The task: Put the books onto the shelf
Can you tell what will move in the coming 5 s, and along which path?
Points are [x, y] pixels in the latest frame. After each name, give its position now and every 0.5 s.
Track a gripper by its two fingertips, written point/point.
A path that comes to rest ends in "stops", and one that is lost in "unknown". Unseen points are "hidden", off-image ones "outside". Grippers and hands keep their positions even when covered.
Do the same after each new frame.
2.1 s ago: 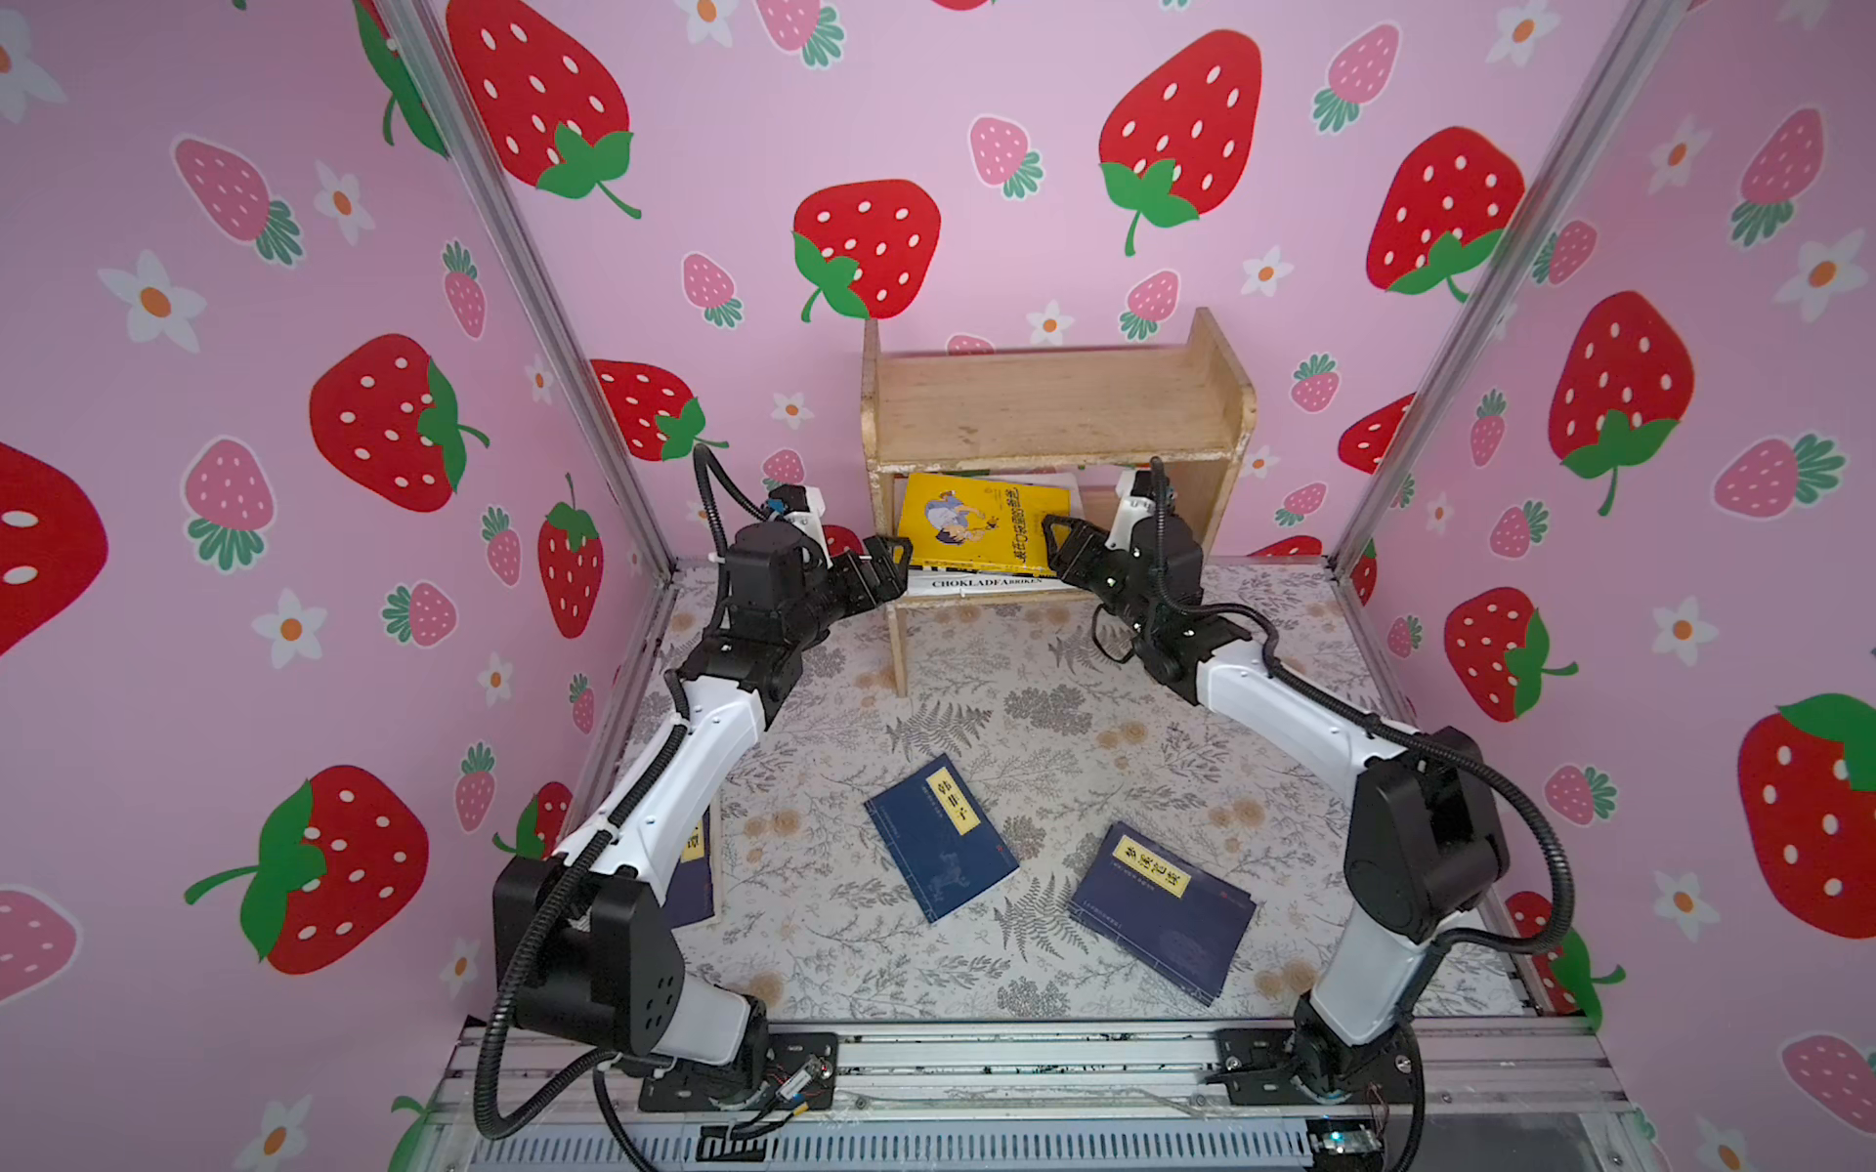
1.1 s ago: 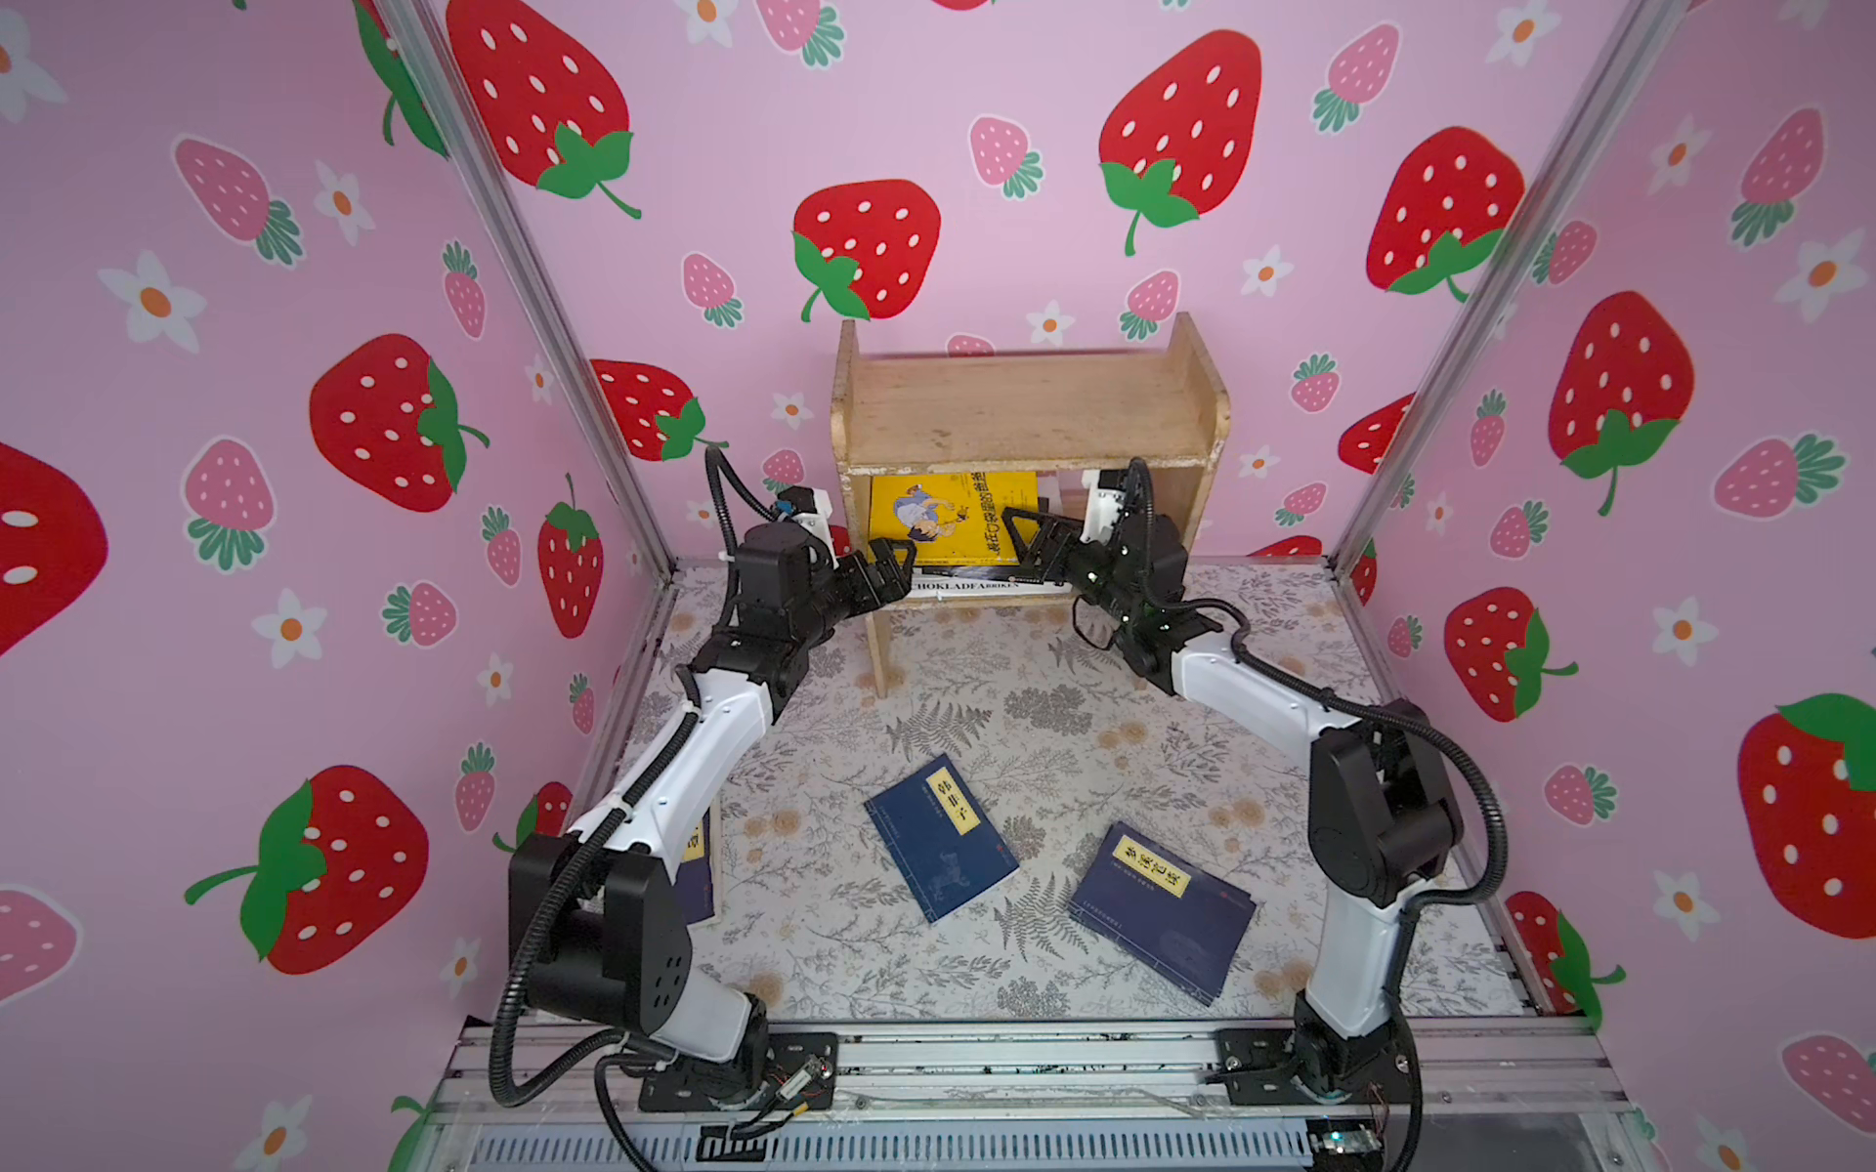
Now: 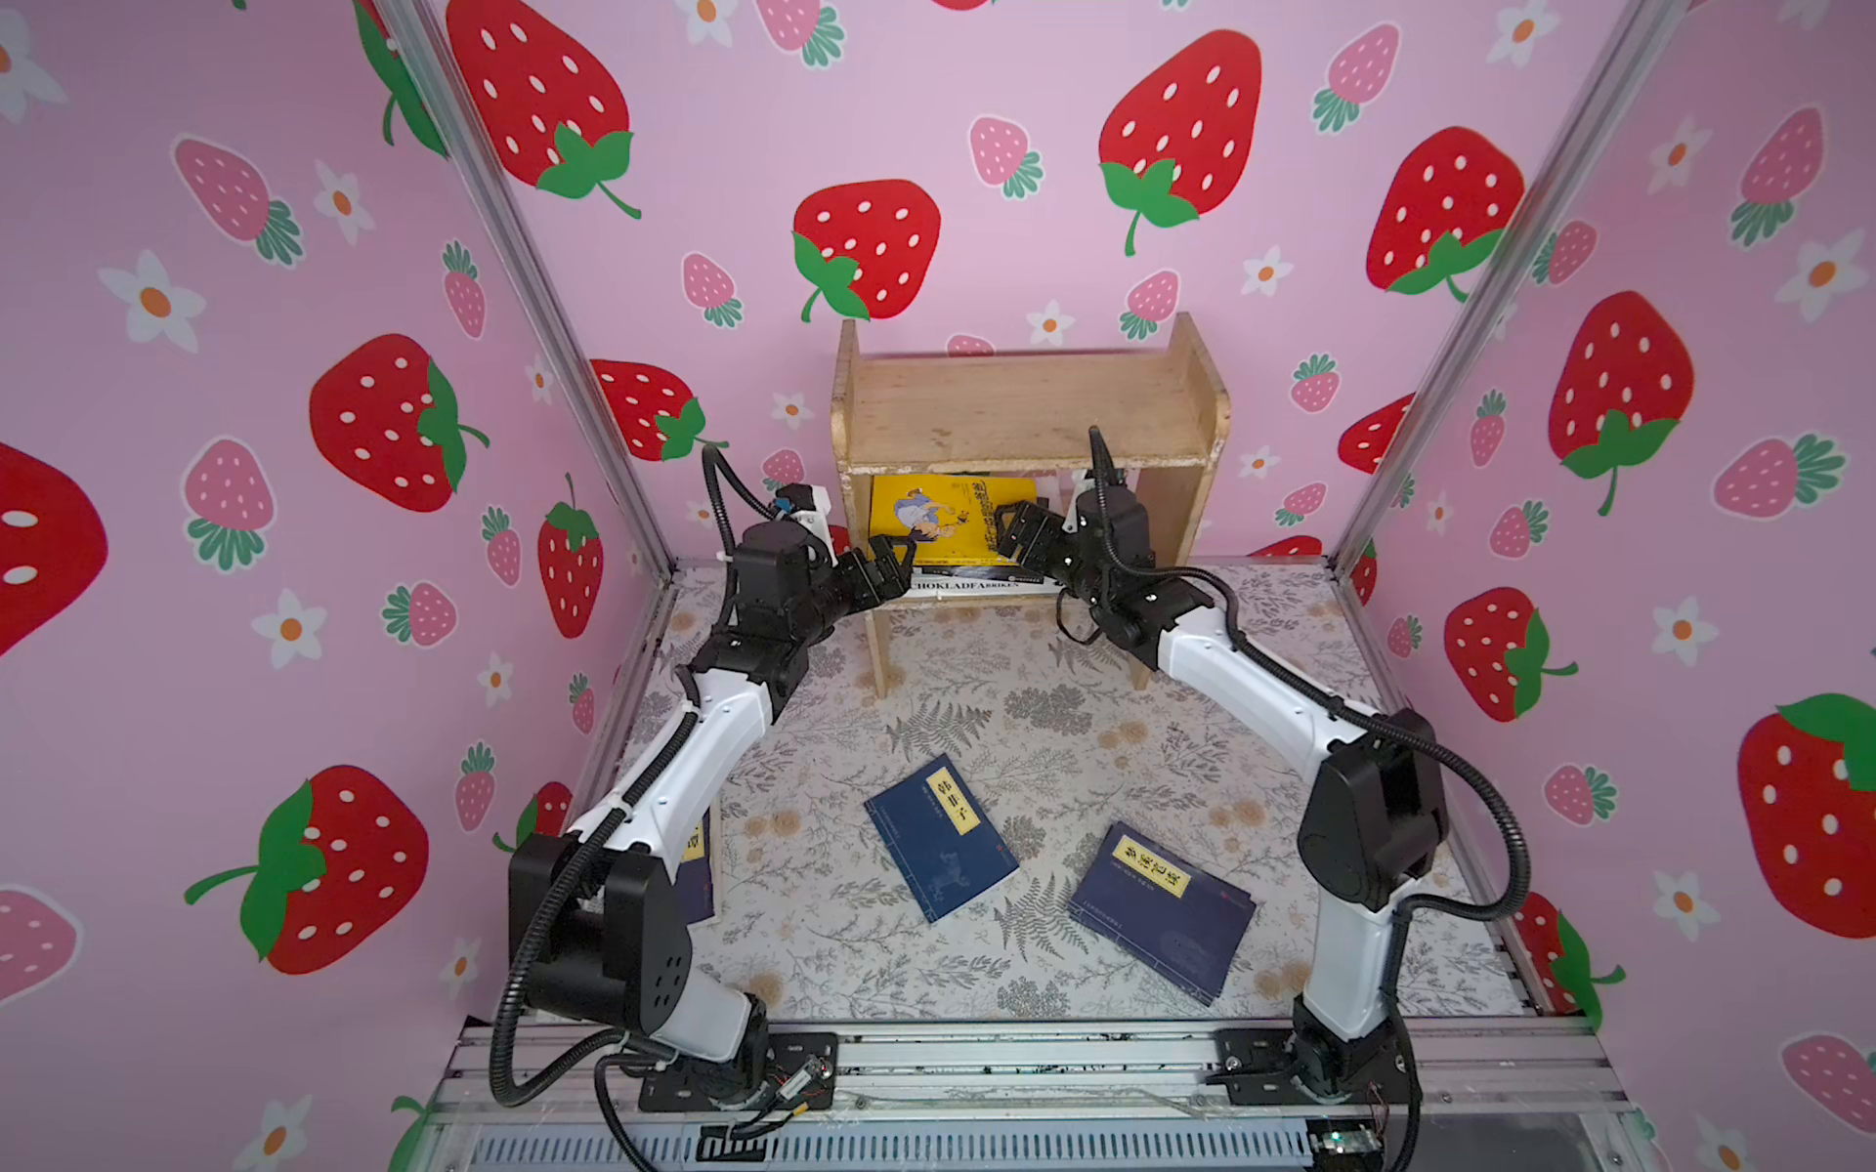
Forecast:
robot's left gripper: [856, 561]/[913, 543] [856, 555]/[913, 537] [852, 554]/[908, 536] [850, 582]/[908, 566] [847, 591]/[907, 576] [843, 596]/[903, 581] [836, 597]/[898, 580] [833, 598]/[895, 580] [833, 598]/[894, 579] [840, 581]/[901, 562] [840, 571]/[900, 553]
robot's right gripper: [996, 502]/[1043, 527] [990, 501]/[1039, 529] [979, 503]/[1026, 524] [979, 512]/[1029, 523] [996, 571]/[1038, 560] [1006, 570]/[1039, 557] [1009, 561]/[1031, 553] [1014, 555]/[1030, 549] [1027, 535]/[1066, 526] [1020, 511]/[1046, 507] [1006, 516]/[1027, 514]

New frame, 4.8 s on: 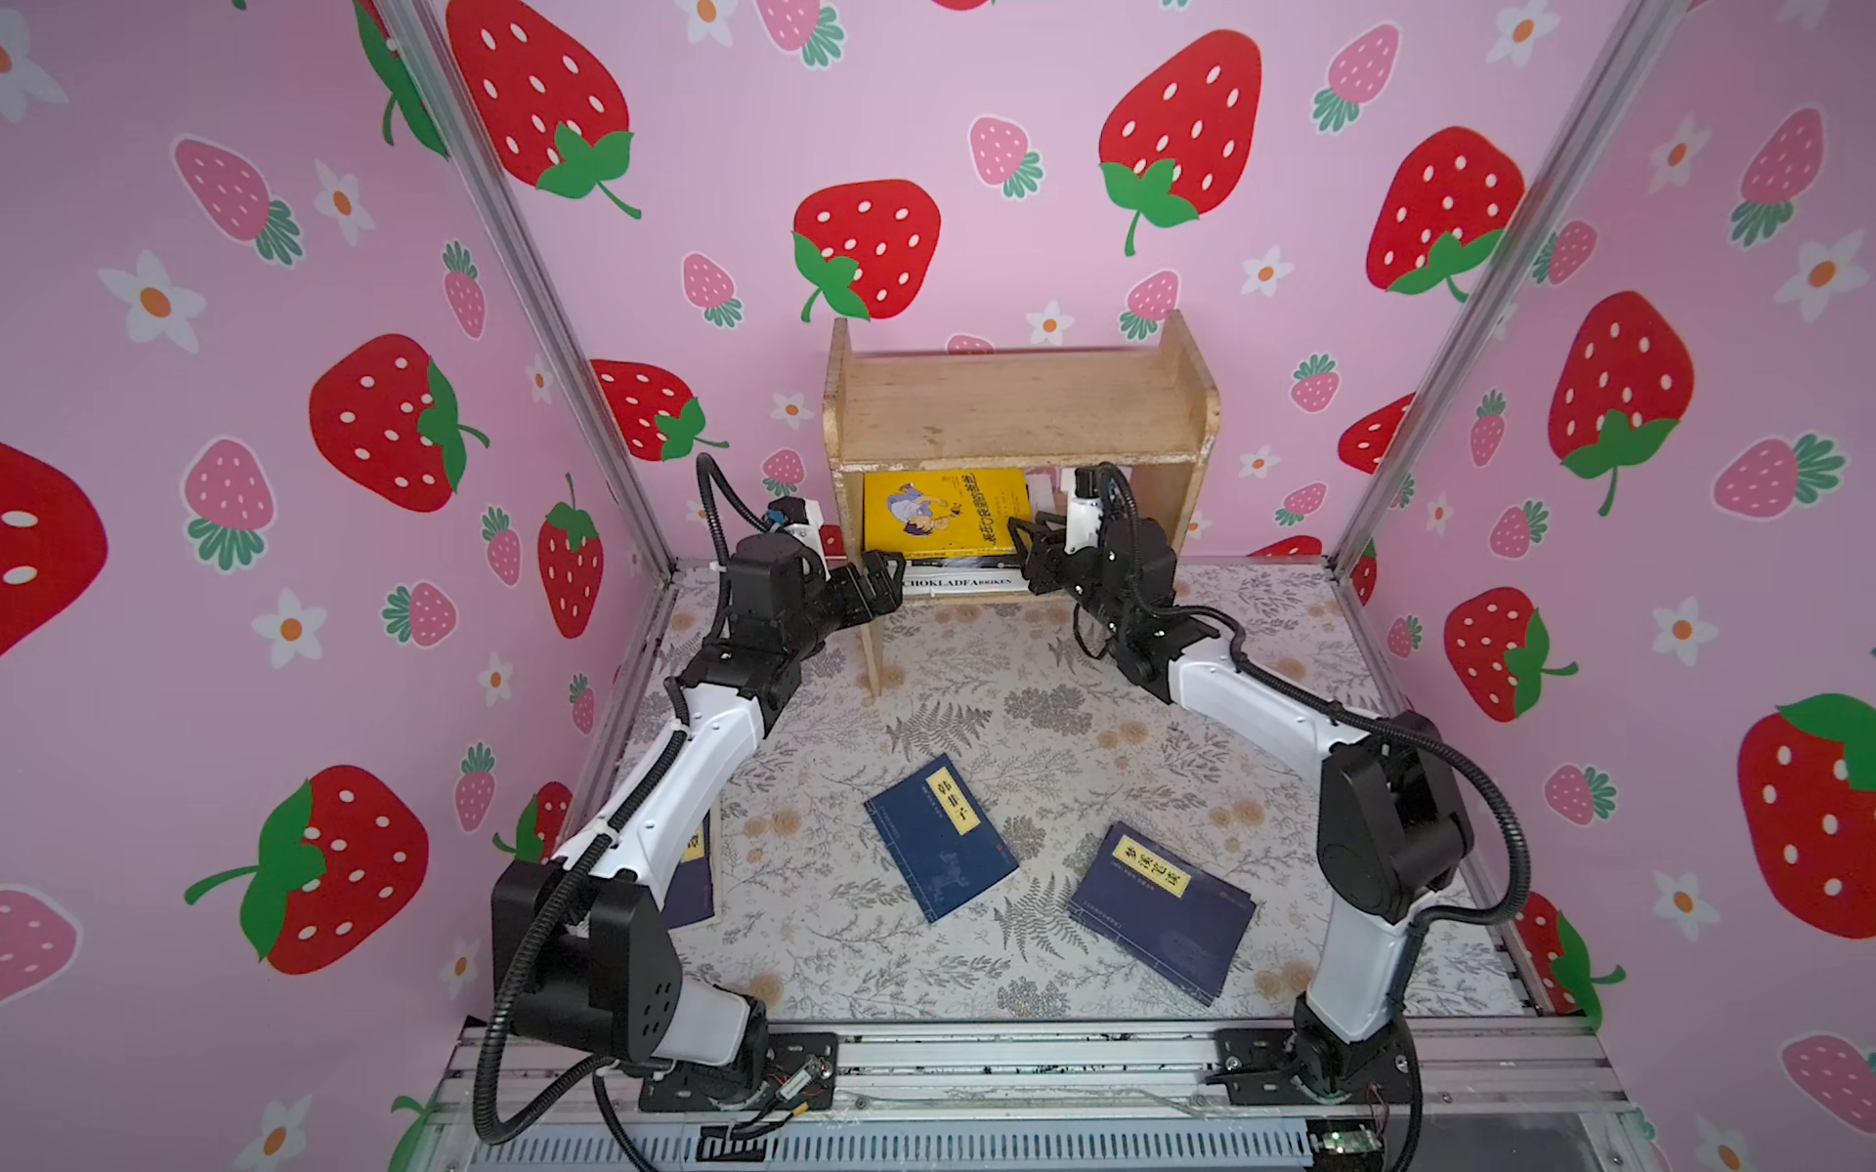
robot's left gripper: [840, 576]/[901, 559] [842, 570]/[901, 551] [845, 567]/[903, 547] [851, 568]/[908, 548] [852, 564]/[907, 544] [852, 564]/[907, 544] [850, 563]/[906, 542] [835, 562]/[893, 540] [834, 727]/[887, 692] [860, 859]/[908, 816] [879, 874]/[927, 834]
robot's right gripper: [1011, 512]/[1035, 509] [1004, 519]/[1025, 517] [1027, 507]/[1052, 507] [1020, 509]/[1041, 514] [1015, 514]/[1029, 518] [1014, 513]/[1027, 517] [1014, 516]/[1027, 520] [1013, 512]/[1045, 522] [1037, 586]/[1084, 590] [988, 761]/[1026, 757] [979, 799]/[994, 798]

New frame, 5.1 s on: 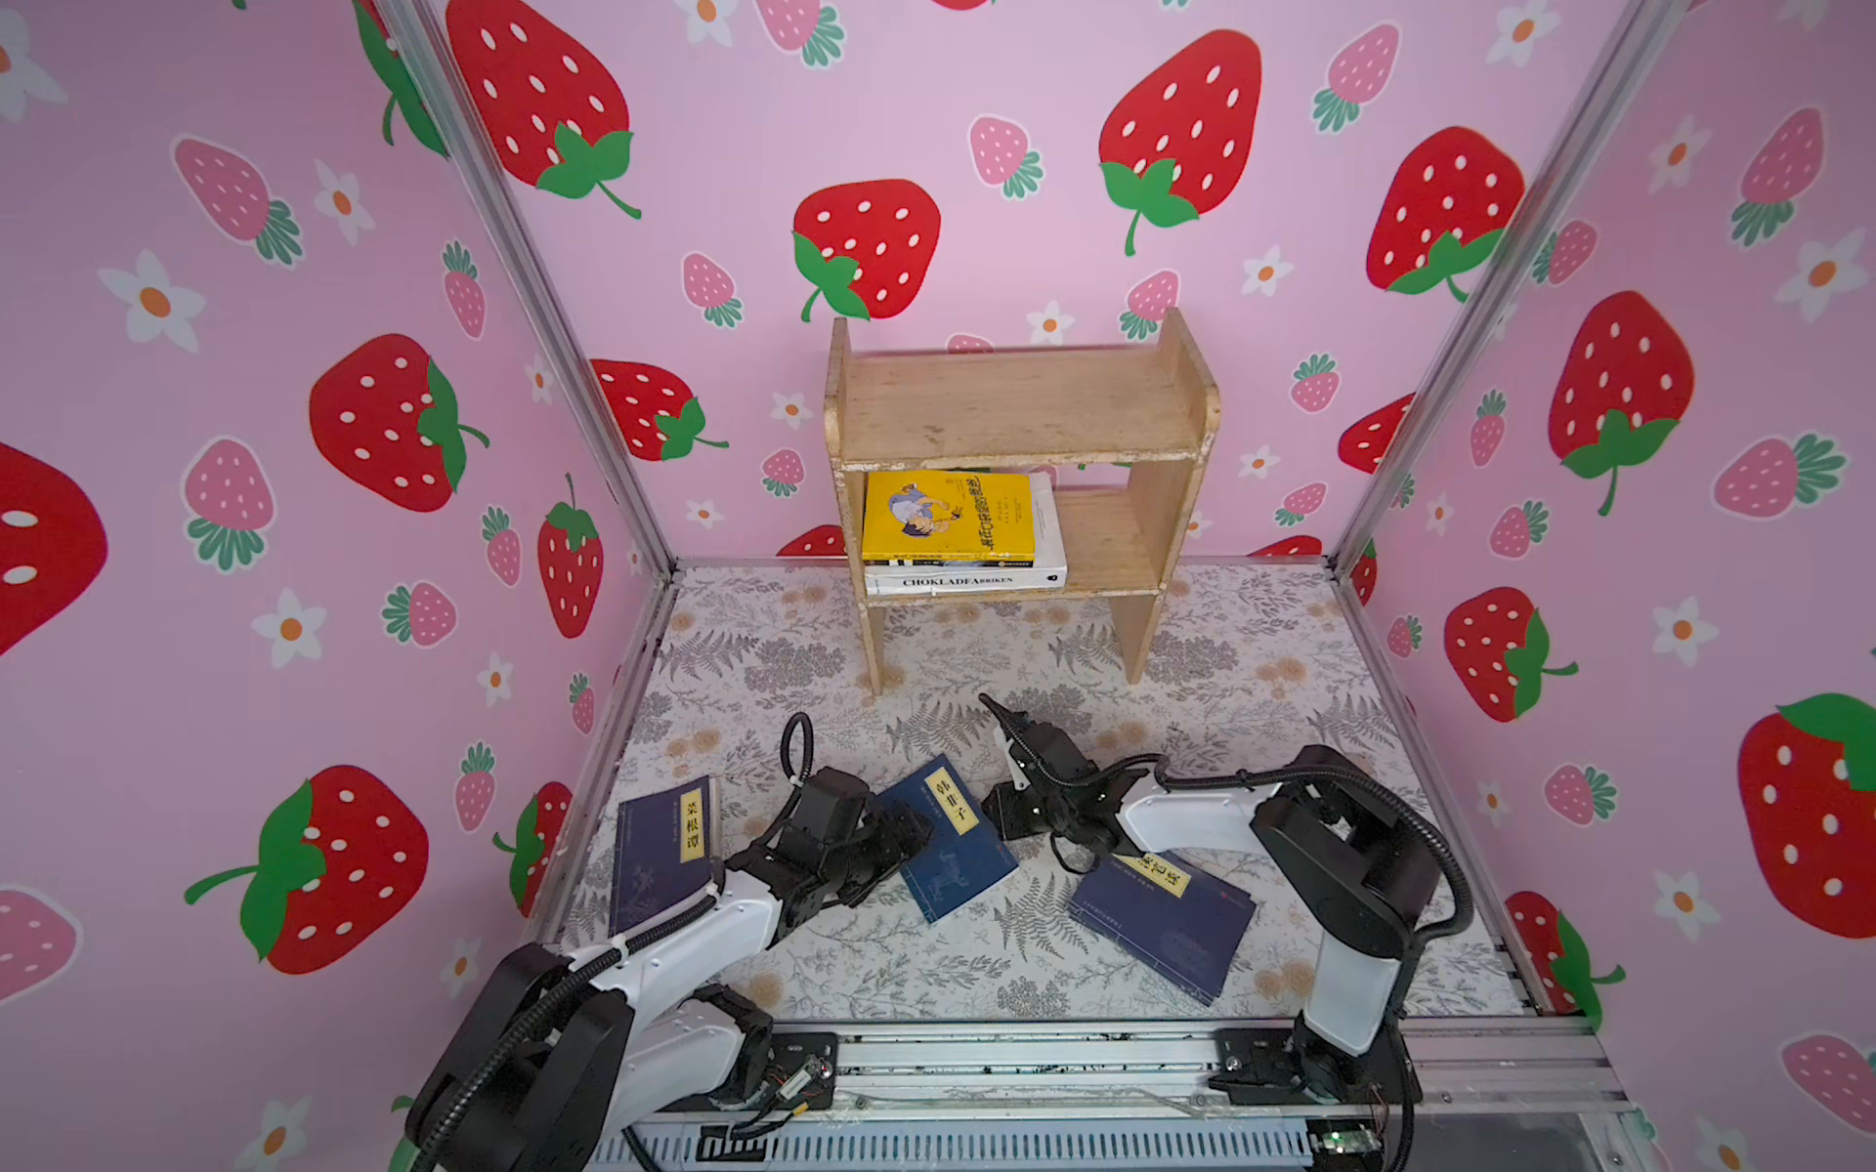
blue book with yellow label: [941, 835] [935, 812] [909, 809] [911, 813] [904, 766] [881, 573] [914, 443] [955, 436] [991, 477] [1024, 523] [1032, 575]
robot's left gripper: [885, 866]/[930, 828] [900, 844]/[931, 815] [910, 820]/[930, 800] [907, 826]/[913, 820] [904, 793]/[908, 790] [883, 593]/[887, 592] [920, 470]/[924, 469] [959, 471]/[962, 469] [969, 497]/[993, 482] [904, 544]/[952, 531] [947, 572]/[963, 568]
robot's right gripper: [975, 801]/[988, 799] [965, 778]/[977, 777] [944, 792]/[956, 790] [943, 793]/[954, 792] [971, 717]/[1011, 717] [1101, 569]/[1132, 569] [1017, 571]/[1008, 571] [993, 540]/[980, 542] [1000, 537]/[997, 537] [1057, 598]/[1055, 598] [1071, 640]/[1069, 640]

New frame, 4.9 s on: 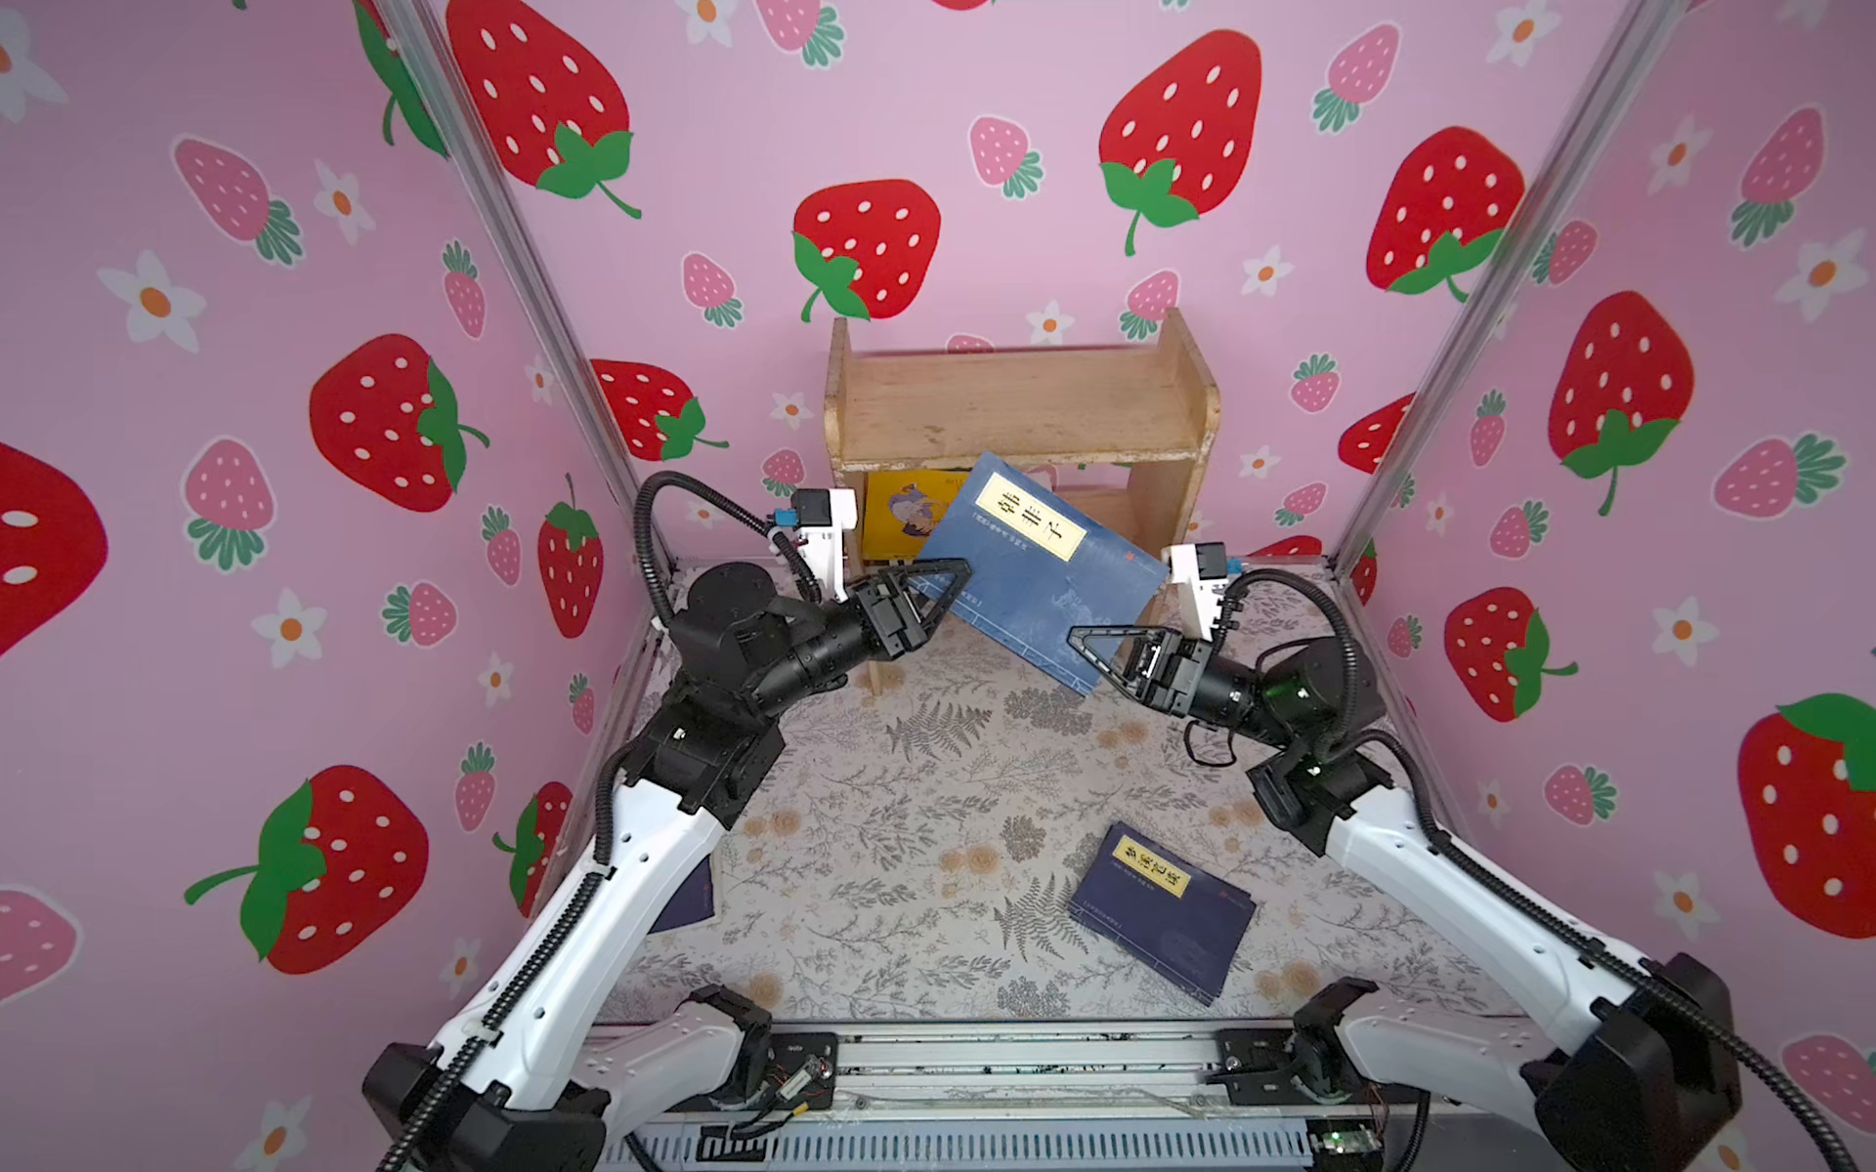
blue book with yellow label: [1041, 574] [1000, 580] [972, 562] [954, 536] [954, 507] [950, 504] [937, 519] [918, 445] [970, 416] [947, 401] [941, 420]
robot's left gripper: [940, 574]/[967, 568] [926, 578]/[930, 576] [891, 582]/[894, 578] [899, 539]/[901, 535] [905, 526]/[907, 522] [914, 515]/[915, 511] [890, 517]/[892, 512] [848, 466]/[850, 462] [909, 428]/[911, 423] [887, 417]/[891, 406] [855, 449]/[876, 403]
robot's right gripper: [1073, 638]/[1071, 638] [1056, 629]/[1050, 634] [1044, 612]/[1049, 628] [1050, 586]/[1059, 600] [1040, 551]/[1057, 561] [1026, 523]/[1048, 532] [1068, 512]/[1097, 521] [1104, 486]/[1136, 489] [1062, 407]/[1103, 411] [1020, 399]/[1064, 409] [1016, 393]/[1056, 406]

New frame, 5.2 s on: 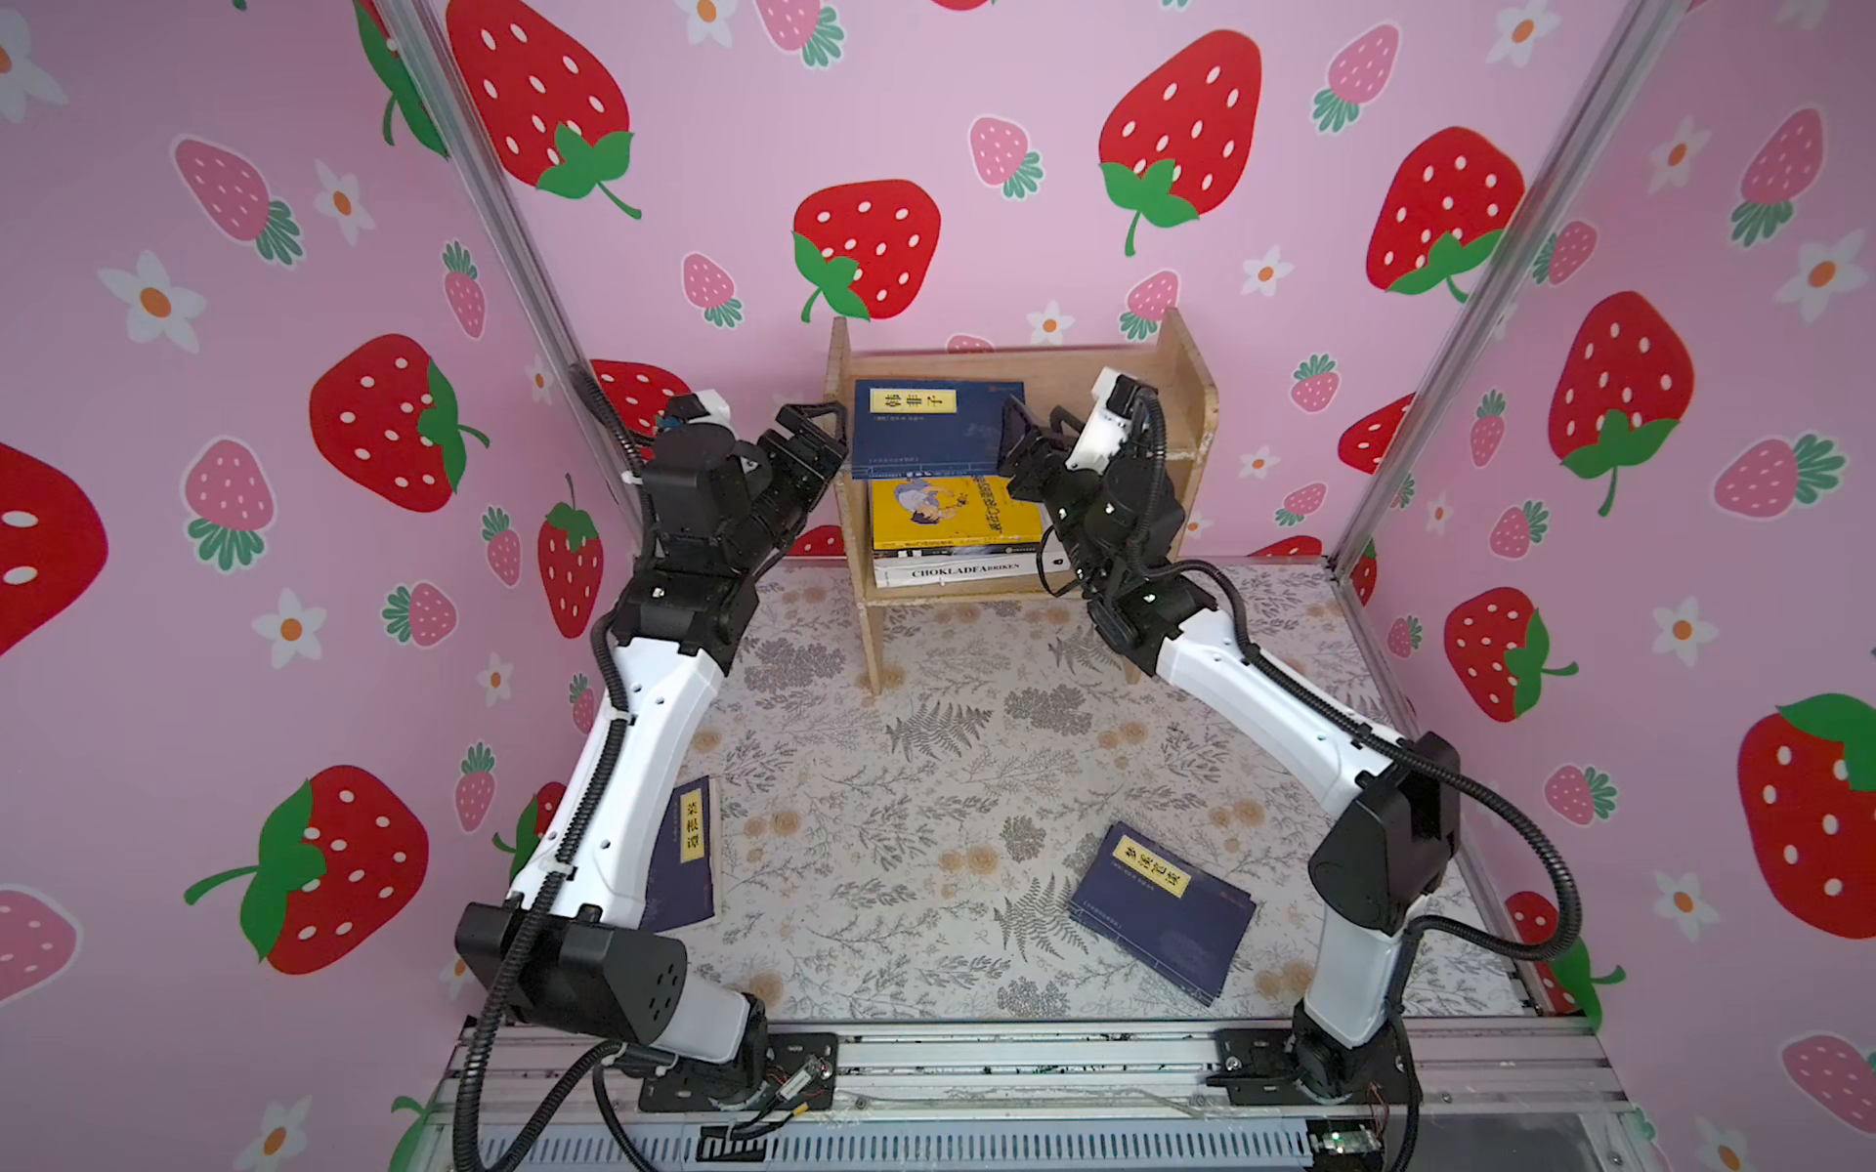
robot's left gripper: [812, 463]/[843, 409] [814, 492]/[872, 485] [809, 495]/[874, 499] [827, 493]/[883, 495] [824, 474]/[874, 476] stops
robot's right gripper: [1015, 393]/[1054, 406] [992, 396]/[1047, 403] [1039, 441]/[1121, 419] [1014, 460]/[1069, 440] [992, 452]/[1035, 436] [984, 441]/[1026, 426] [972, 435]/[1020, 420] [1021, 442]/[1082, 418] [989, 469]/[1037, 449] [986, 455]/[1030, 438] [979, 445]/[1021, 430]

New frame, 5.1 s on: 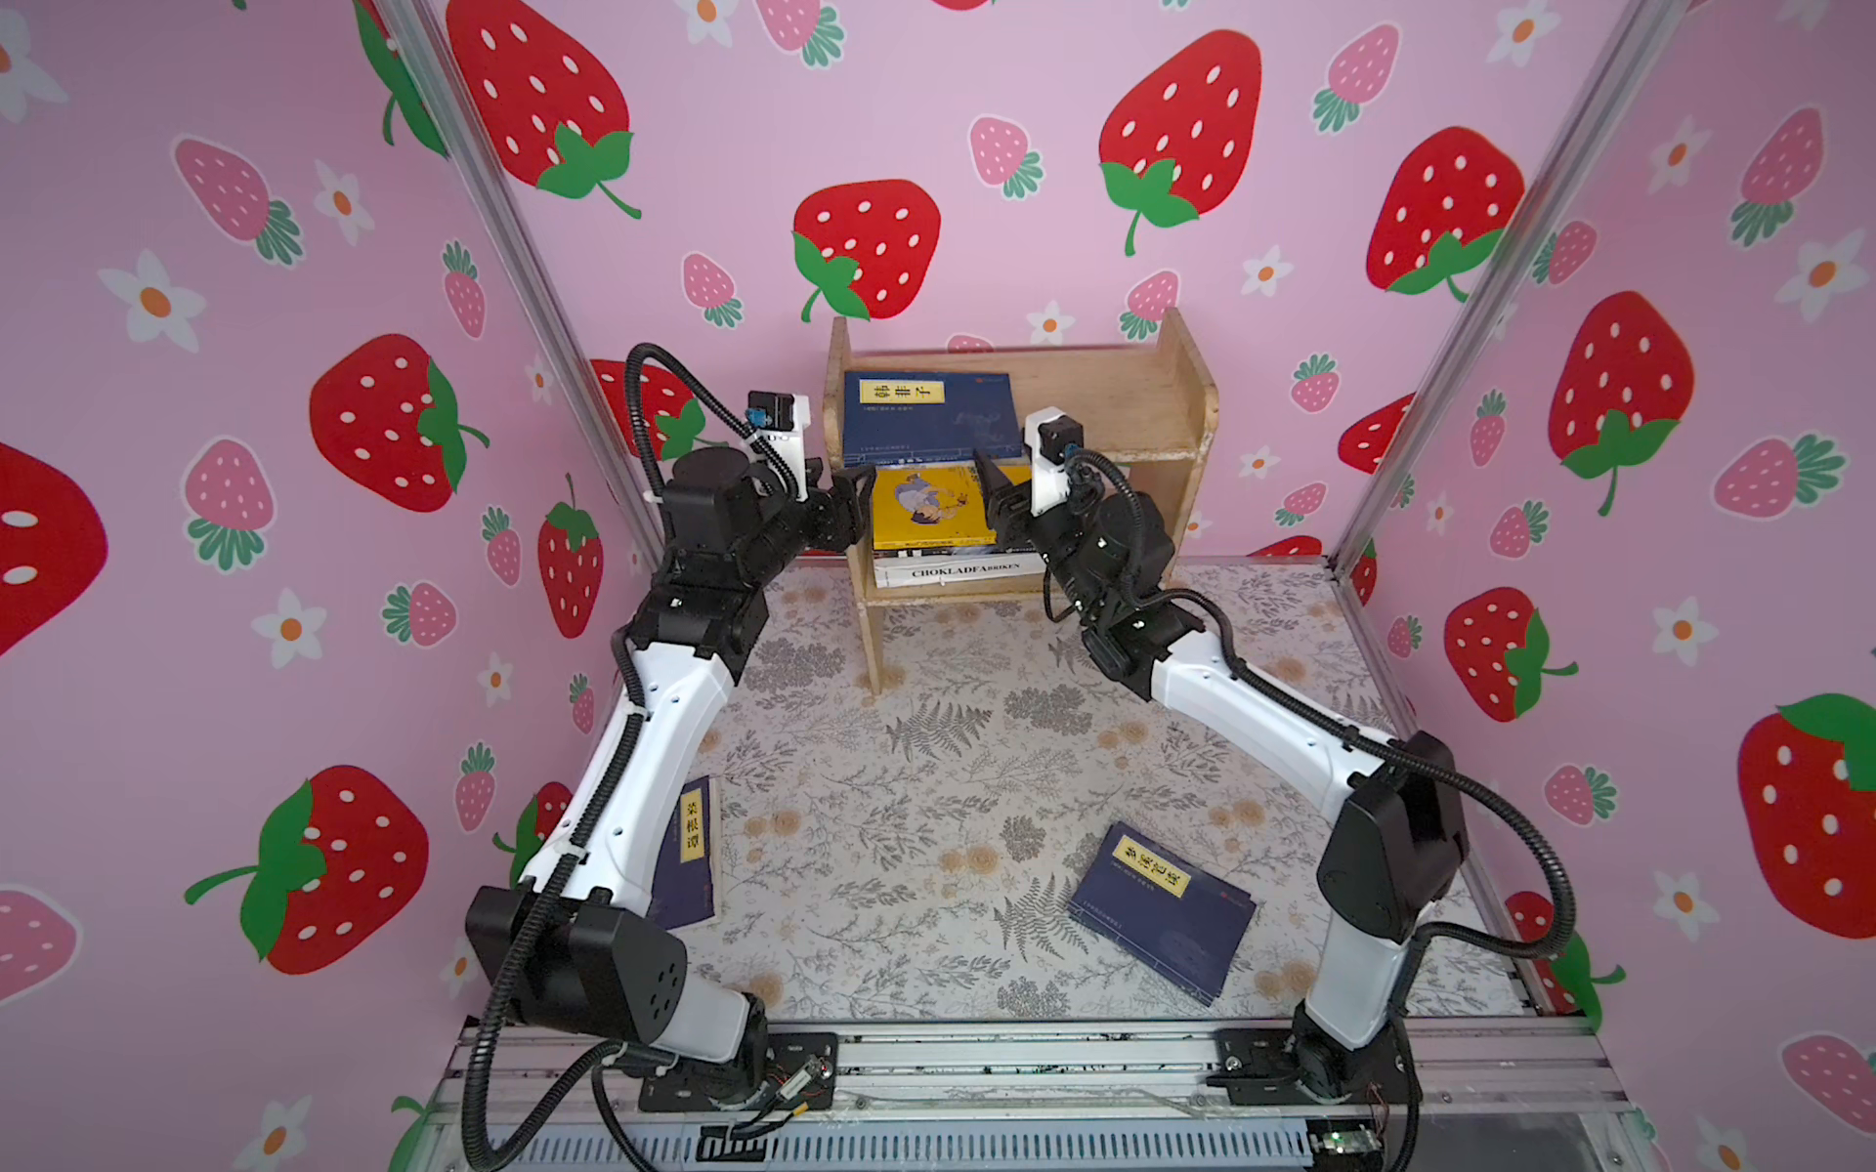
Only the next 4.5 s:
dark navy book with yellow label: [1161, 908] [1161, 908] [1161, 908] [1161, 908] [1161, 908] [1161, 908] [1161, 908] [1161, 908] [1157, 905] [1137, 873]
robot's left gripper: [824, 462]/[873, 470] [816, 459]/[861, 464] [815, 459]/[857, 463] [789, 472]/[835, 475] [768, 485]/[821, 487] [806, 579]/[876, 576] [991, 753]/[1048, 759] [1068, 875]/[1121, 883] [1083, 878]/[1134, 883] [1064, 852]/[1112, 847]
robot's right gripper: [978, 444]/[1021, 429] [976, 445]/[1017, 430] [976, 444]/[1016, 430] [977, 441]/[1016, 427] [973, 451]/[1033, 430] [1123, 503]/[1209, 501] [1165, 770]/[1221, 794] [1197, 859]/[1239, 892] [1193, 904]/[1231, 938] [1160, 860]/[1190, 890]

